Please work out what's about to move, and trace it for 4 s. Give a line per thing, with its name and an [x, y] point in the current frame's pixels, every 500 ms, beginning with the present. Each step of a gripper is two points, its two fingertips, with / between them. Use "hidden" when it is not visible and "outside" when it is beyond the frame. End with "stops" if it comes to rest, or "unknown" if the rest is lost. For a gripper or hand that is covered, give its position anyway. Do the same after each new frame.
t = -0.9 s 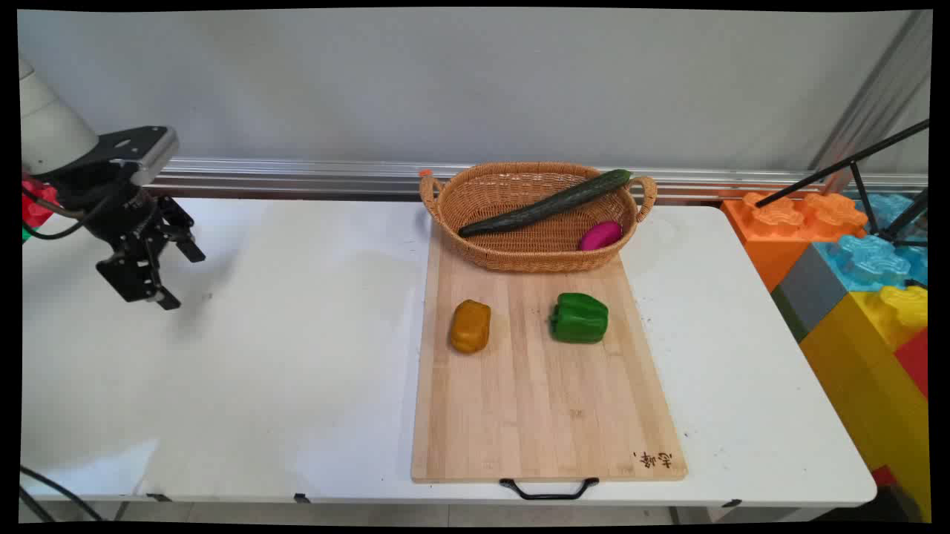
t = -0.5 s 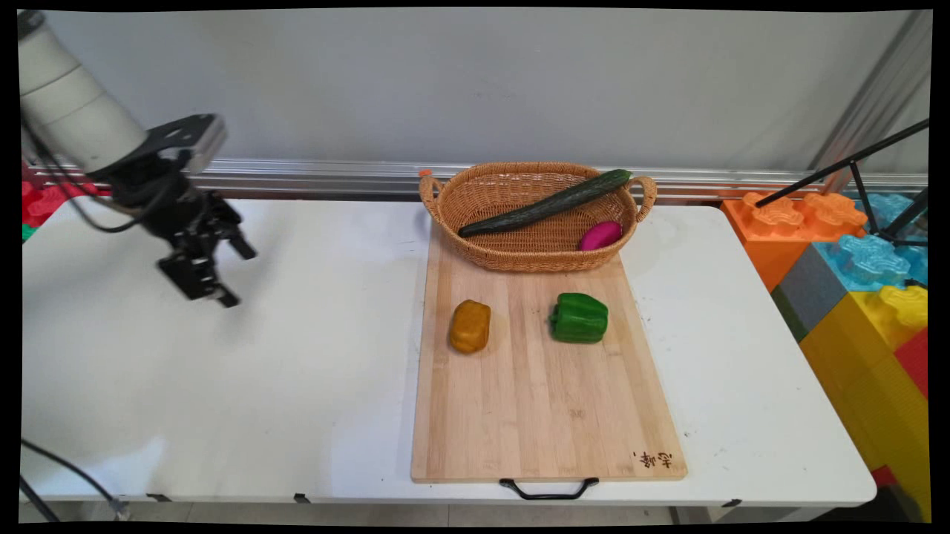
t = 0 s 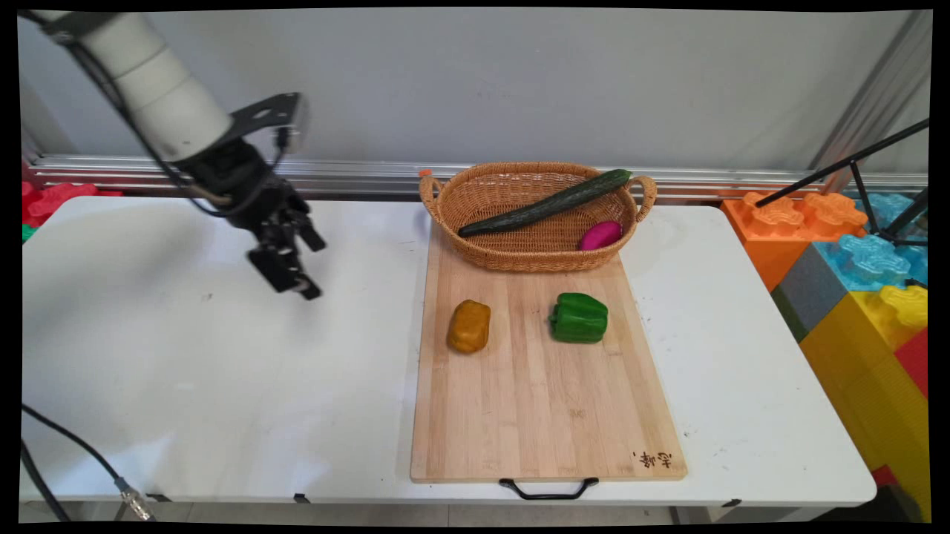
yellow-brown potato: [469, 326] [469, 326] [469, 326] [470, 328] [471, 326] [477, 303] [501, 242] [514, 222] [521, 218]
black robot gripper: [316, 295]/[322, 246] [380, 312]/[381, 271] [444, 330]/[440, 296] [493, 341]/[483, 314] [493, 335]/[484, 316] [498, 313]/[489, 294] [522, 254]/[513, 236] [533, 233]/[524, 215] [539, 228]/[530, 211]

